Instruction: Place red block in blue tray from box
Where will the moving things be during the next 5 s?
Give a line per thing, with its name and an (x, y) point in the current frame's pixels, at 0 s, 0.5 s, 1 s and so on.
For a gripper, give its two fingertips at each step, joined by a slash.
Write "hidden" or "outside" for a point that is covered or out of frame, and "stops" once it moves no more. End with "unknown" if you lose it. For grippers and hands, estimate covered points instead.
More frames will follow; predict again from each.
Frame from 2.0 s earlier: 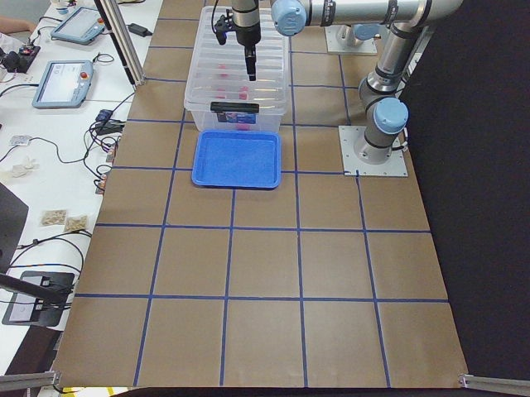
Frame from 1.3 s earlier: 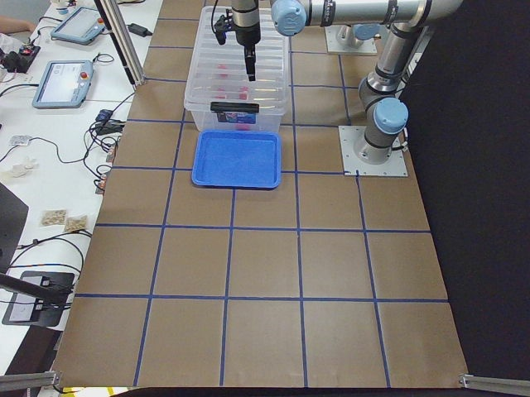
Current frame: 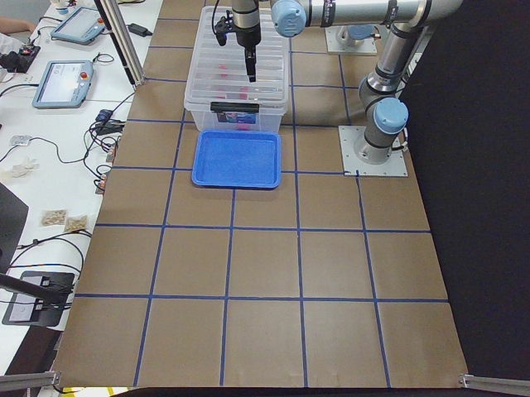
clear plastic box lid: (240, 54) (241, 52) (241, 47) (242, 41) (243, 35) (243, 30) (243, 26) (243, 23) stops
robot's left gripper: (253, 83)/(253, 66) (253, 83)/(253, 66) (253, 83)/(253, 66) (254, 83)/(253, 66) (251, 84)/(250, 66) (243, 88)/(245, 70) (241, 90)/(245, 73) (241, 89)/(249, 73) (243, 93)/(250, 79) (245, 102)/(252, 88) (243, 106)/(250, 94)
robot's right gripper: (246, 14)/(247, 3) (245, 15)/(246, 4) (245, 9)/outside (245, 4)/outside outside outside outside outside outside outside outside

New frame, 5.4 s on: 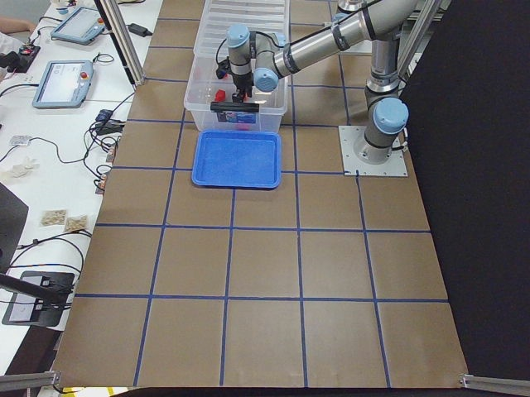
red block: hidden hidden hidden hidden hidden (237, 99) (232, 96) (227, 95) (228, 131) (229, 149) (230, 156)
robot's left gripper: (242, 110)/(250, 98) (240, 114)/(248, 102) (241, 118)/(249, 106) (243, 120)/(250, 109) (244, 117)/(247, 113) (239, 108)/(242, 104) (236, 87)/(239, 83) (232, 101)/(233, 96) (236, 140)/(237, 135) (237, 157)/(237, 152) (236, 163)/(236, 157)

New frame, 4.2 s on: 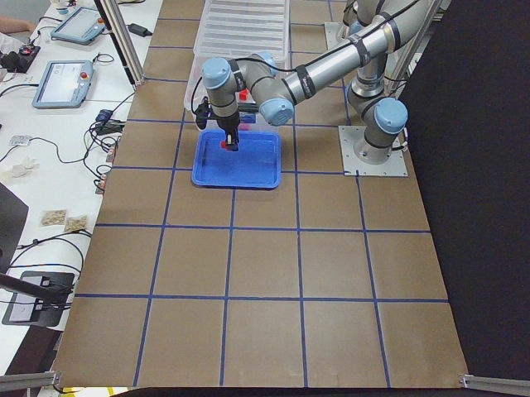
clear plastic box lid: (243, 20) (243, 20) (243, 20) (243, 20) (243, 20) (243, 20) (243, 23) (243, 29) (242, 36) (241, 44) (241, 48)
red block: (229, 145) (229, 152) (230, 159) (230, 165) stops
robot's left gripper: (236, 149)/(237, 143) (236, 159)/(236, 153) (235, 165)/(235, 159) (235, 168)/(236, 161) (231, 168)/(233, 149) (225, 146)/(228, 126) (231, 105)/(233, 88) (239, 83)/(242, 67) (244, 81)/(247, 64) (247, 81)/(249, 65) (250, 80)/(253, 63)
robot's right gripper: outside outside outside outside outside outside outside outside outside (246, 1)/outside (246, 5)/outside

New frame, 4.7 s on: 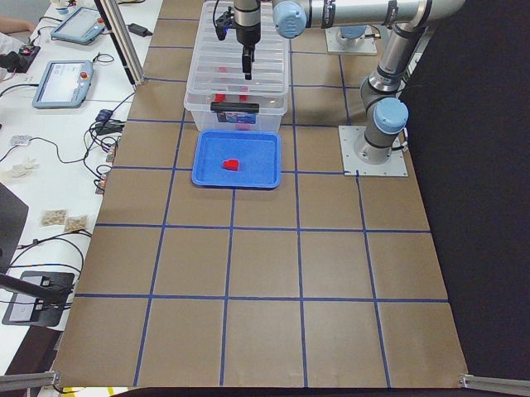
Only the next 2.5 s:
robot's right gripper: (246, 4)/outside (245, 7)/outside (244, 8)/outside outside outside outside

